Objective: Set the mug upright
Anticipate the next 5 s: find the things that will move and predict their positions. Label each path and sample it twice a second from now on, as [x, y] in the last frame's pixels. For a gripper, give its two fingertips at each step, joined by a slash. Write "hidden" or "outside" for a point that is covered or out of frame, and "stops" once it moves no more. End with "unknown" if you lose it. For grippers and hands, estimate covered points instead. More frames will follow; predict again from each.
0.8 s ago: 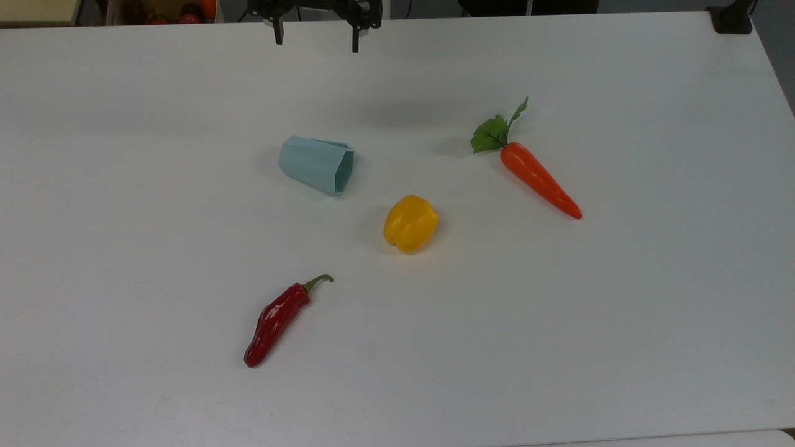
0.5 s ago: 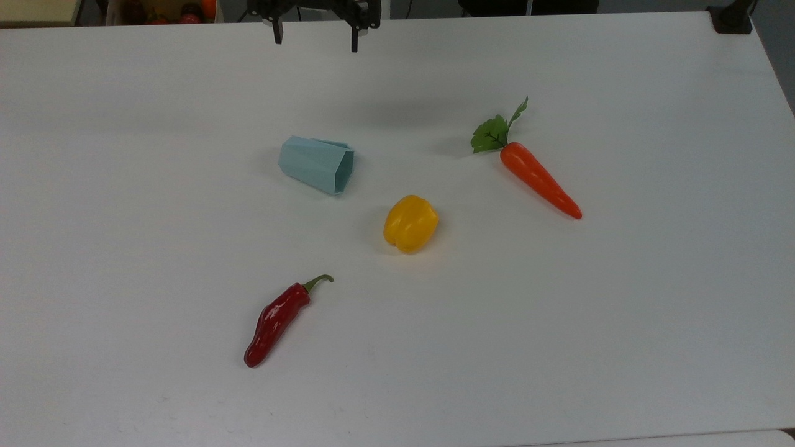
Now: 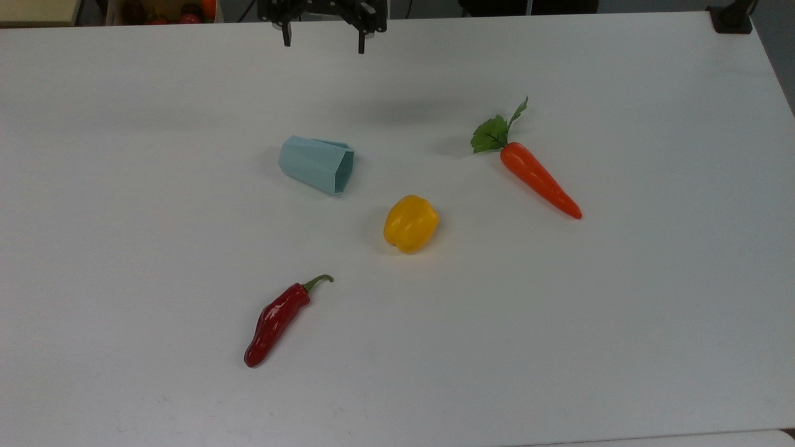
light blue faceted mug: [317, 165] [317, 165] [317, 165] [317, 165] [317, 165] [316, 164] [320, 157] [316, 144] [344, 154] [367, 168] [366, 172]
gripper: [290, 43]/[356, 50] [313, 90]/[368, 109] [315, 118]/[360, 143] [320, 126]/[363, 154] [310, 135]/[349, 162] [313, 140]/[335, 156] [310, 137]/[317, 142] [299, 132]/[303, 135] [320, 146]/[326, 148] [346, 165]/[353, 165] [330, 164]/[367, 162]

